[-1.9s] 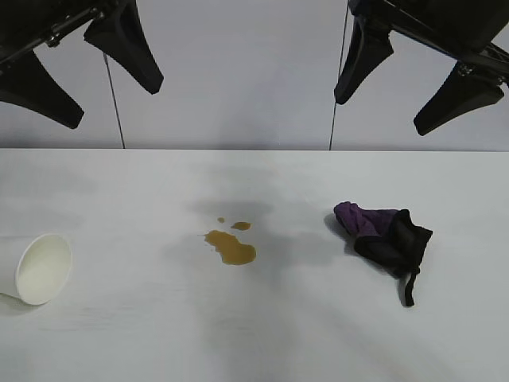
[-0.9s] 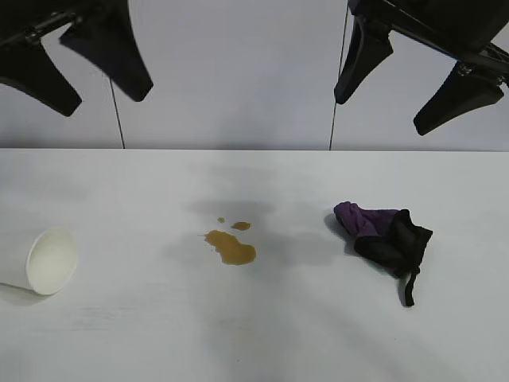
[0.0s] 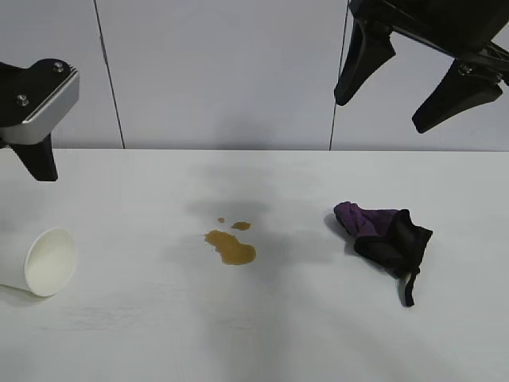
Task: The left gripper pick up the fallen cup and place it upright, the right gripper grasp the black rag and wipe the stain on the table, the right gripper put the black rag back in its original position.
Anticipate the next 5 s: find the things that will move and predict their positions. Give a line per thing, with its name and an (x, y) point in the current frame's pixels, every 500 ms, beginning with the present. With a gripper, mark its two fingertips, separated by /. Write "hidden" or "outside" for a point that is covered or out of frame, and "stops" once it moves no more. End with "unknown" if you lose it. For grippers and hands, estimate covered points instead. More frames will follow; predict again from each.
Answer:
white paper cup: (33, 262) (34, 260) (31, 265) (33, 262) (37, 254) (41, 245) (75, 145) (85, 183) (92, 225) (94, 243) (94, 246)
robot's left gripper: (40, 203)/(0, 253) (42, 217)/(10, 269) (55, 248)/(30, 298) (37, 257)/(14, 305) (45, 259)/(26, 303) (48, 258)/(39, 285) (91, 141)/(94, 159) (98, 166)/(102, 178) (107, 226)/(109, 240) (107, 223)/(110, 246) (105, 218)/(110, 243)

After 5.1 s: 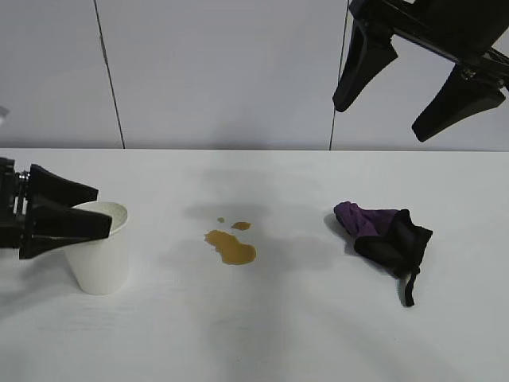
black and purple rag: (387, 240) (387, 240) (387, 240) (387, 240) (387, 240) (376, 234) (361, 225) (301, 202) (237, 240) (235, 239) (240, 211)
robot's left gripper: (103, 204)/(109, 223) (54, 140)/(83, 137) (12, 123)/(62, 117) (24, 123)/(75, 111) stops
robot's right gripper: (357, 115)/(406, 133) (357, 116)/(407, 133) (358, 109)/(407, 125) (372, 116)/(421, 126) (377, 198)/(419, 199) (386, 242)/(412, 241) (391, 238)/(393, 238) (294, 175)/(296, 175) (235, 225)/(237, 225) (235, 244)/(237, 244) (240, 215)/(242, 215)

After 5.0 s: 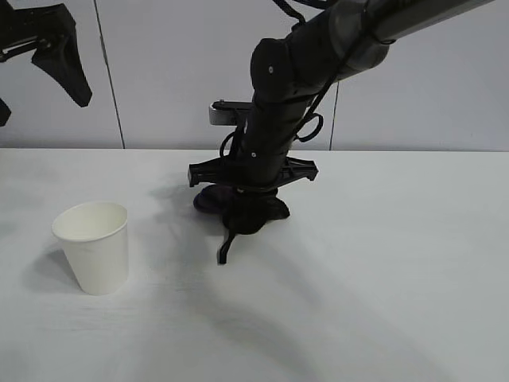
black and purple rag: (241, 209) (228, 236) (232, 228) (260, 202) (273, 205) (267, 221) (322, 225) (337, 264) stops
robot's left gripper: (24, 123)/(76, 111) (25, 123)/(76, 111) (24, 123)/(75, 112) (24, 123)/(75, 112) (24, 123)/(75, 112) (24, 123)/(75, 112) (24, 124)/(75, 112) (21, 128)/(73, 116) (32, 128)/(83, 112) (36, 127)/(88, 109) (88, 128)/(139, 104)
robot's right gripper: (240, 216)/(242, 216) (203, 249)/(204, 249) (218, 236)/(219, 235) (272, 209)/(273, 209) (244, 224)/(246, 224) (272, 210)/(274, 210) (345, 213)/(347, 213) (344, 208)/(381, 206) (345, 139)/(394, 152) (348, 132)/(396, 146) (347, 129)/(394, 143)

